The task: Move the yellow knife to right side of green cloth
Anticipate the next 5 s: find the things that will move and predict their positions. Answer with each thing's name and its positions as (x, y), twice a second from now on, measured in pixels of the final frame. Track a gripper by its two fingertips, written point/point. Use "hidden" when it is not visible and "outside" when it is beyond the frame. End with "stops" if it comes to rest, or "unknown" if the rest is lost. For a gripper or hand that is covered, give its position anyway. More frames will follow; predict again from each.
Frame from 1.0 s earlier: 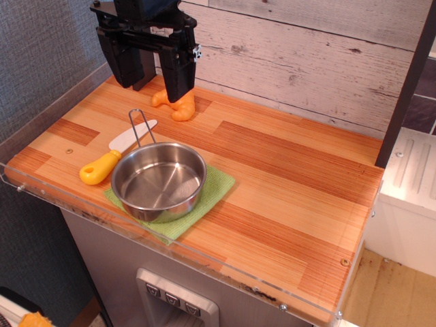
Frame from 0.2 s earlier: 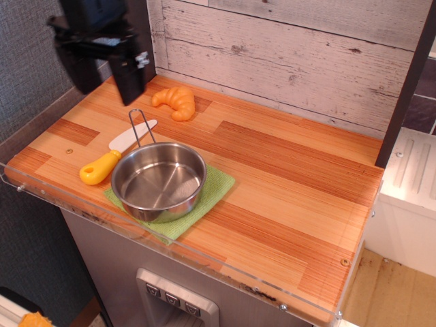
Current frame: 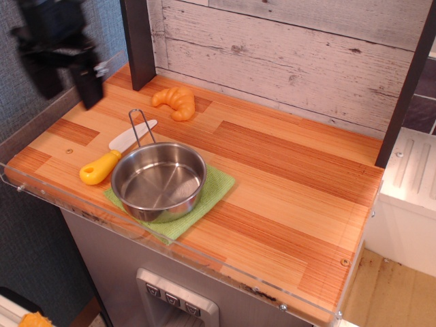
yellow-handled toy knife: (115, 152) (115, 152) (115, 152) (115, 152) (115, 152) (104, 140) (77, 108) (127, 93) (216, 165) (257, 216) (256, 220)
black robot gripper: (52, 96)/(92, 107) (40, 127)/(75, 140) (52, 145)/(87, 159) (66, 154)/(99, 169) (79, 163)/(112, 180) (70, 148)/(99, 162) (46, 114)/(74, 125) (93, 106)/(125, 116) (189, 193)/(221, 204) (228, 240)/(260, 255) (229, 243)/(260, 257)

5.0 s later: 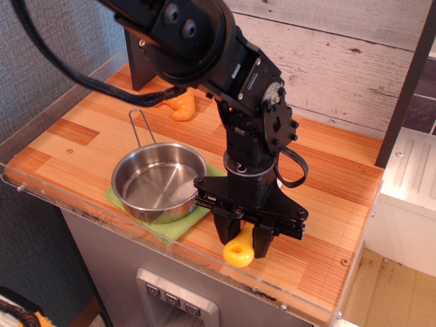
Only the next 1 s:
yellow-handled toy knife: (256, 220) (249, 221) (245, 221)
black robot gripper: (229, 243)/(260, 257) (205, 205)/(245, 222) (177, 140)/(230, 161)

